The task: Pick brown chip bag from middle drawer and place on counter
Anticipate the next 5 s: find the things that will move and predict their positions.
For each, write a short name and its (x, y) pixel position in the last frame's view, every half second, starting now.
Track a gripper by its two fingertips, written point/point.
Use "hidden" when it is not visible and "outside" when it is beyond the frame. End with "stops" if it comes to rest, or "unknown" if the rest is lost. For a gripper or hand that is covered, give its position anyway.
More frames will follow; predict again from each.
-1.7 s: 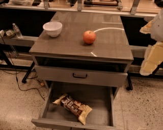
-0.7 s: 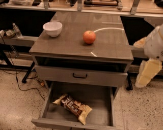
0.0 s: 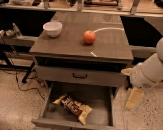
robot gripper with yellow fingers: (121, 71)/(127, 109) (117, 77)/(121, 114) (111, 80)/(113, 115) (105, 81)/(103, 112) (99, 83)/(93, 109) (98, 87)/(91, 112) (97, 92)/(88, 115) (93, 94)/(83, 116) (92, 95)/(80, 117) (88, 98)/(76, 118) (84, 101)/(71, 119)

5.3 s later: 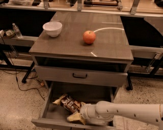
brown chip bag: (74, 107) (73, 105) (73, 103) (74, 101) (78, 99) (83, 98) (91, 96) (100, 90) (108, 89) (122, 80) (130, 71)
robot gripper with yellow fingers: (81, 103)/(68, 119) (81, 102)/(71, 113) (80, 101)/(75, 108) (81, 100)/(79, 103) (85, 97)/(83, 101) (91, 95)/(88, 99) (99, 93)/(97, 97) (107, 87)/(105, 91) (115, 85)/(113, 89) (131, 74)/(130, 80) (139, 64)/(137, 70)

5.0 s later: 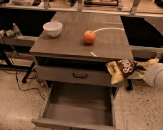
brown chip bag: (130, 71) (132, 70) (138, 65) (141, 38) (131, 17) (118, 4) (109, 2) (107, 5) (104, 8) (103, 11) (103, 14)
robot gripper with yellow fingers: (139, 64)/(137, 70) (142, 63)/(140, 69) (149, 57)/(147, 64) (156, 33)/(154, 41) (145, 12)/(143, 18) (132, 0)/(130, 3) (123, 0)/(121, 1) (119, 2)/(117, 4) (114, 3)/(112, 7) (111, 5)/(109, 10) (111, 8)/(109, 13)

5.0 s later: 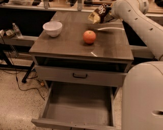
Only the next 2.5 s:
brown chip bag: (103, 14) (103, 18) (103, 19) stops
robot gripper with yellow fingers: (111, 8)/(109, 13) (111, 8)/(108, 17) (111, 3)/(107, 23) outside outside outside

